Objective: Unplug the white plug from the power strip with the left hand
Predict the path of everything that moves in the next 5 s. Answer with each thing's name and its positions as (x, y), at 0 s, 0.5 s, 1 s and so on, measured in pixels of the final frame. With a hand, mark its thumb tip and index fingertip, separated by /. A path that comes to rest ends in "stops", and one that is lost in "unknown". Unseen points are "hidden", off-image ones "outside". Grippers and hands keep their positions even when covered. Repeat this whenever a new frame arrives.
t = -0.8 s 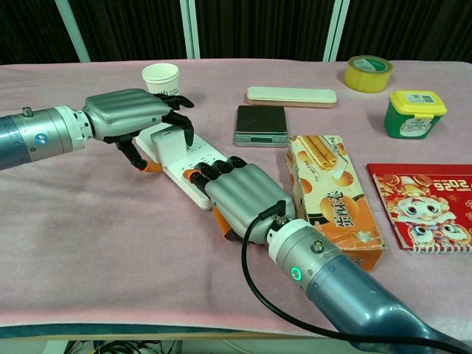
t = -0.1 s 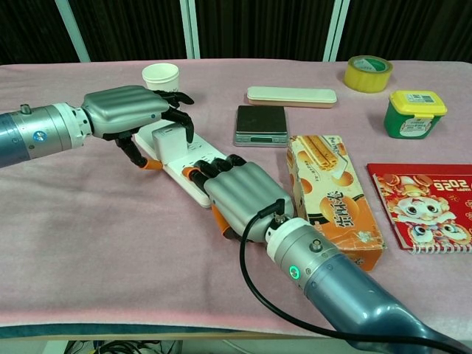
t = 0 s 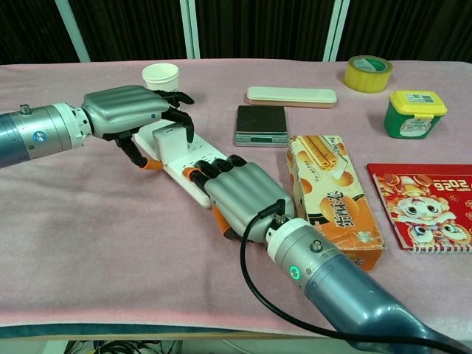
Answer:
white plug: (170, 143) (170, 146) (169, 147) (169, 147) (171, 145) (175, 141) (178, 137) (180, 136) (184, 126) (185, 111) (153, 99)
white power strip: (190, 160) (190, 163) (190, 164) (190, 164) (192, 163) (195, 161) (197, 159) stops
left robot hand: (162, 166)/(190, 142) (162, 169)/(190, 145) (161, 170)/(188, 146) (161, 170)/(188, 148) (163, 166)/(189, 146) (166, 160)/(192, 140) (168, 155)/(195, 134) (169, 154)/(196, 132) (175, 146)/(199, 119) (176, 132)/(201, 102) (143, 123)/(171, 92)
right robot hand: (213, 204)/(183, 173) (214, 209)/(184, 178) (214, 211)/(183, 180) (214, 211)/(183, 181) (216, 210)/(185, 180) (218, 210)/(186, 180) (219, 210)/(186, 179) (221, 211)/(188, 180) (222, 212)/(189, 181) (223, 212)/(190, 181) (229, 183)/(198, 155)

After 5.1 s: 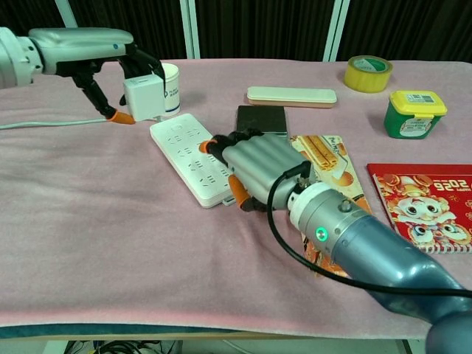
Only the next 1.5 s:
white plug: (145, 97) (69, 136) (51, 165) (67, 173)
left robot hand: (135, 121)/(164, 91) (60, 161)/(91, 131) (35, 188)/(68, 152) (19, 201)/(71, 133)
right robot hand: (231, 176)/(201, 149) (329, 97)/(294, 72) (438, 86)/(401, 56) outside

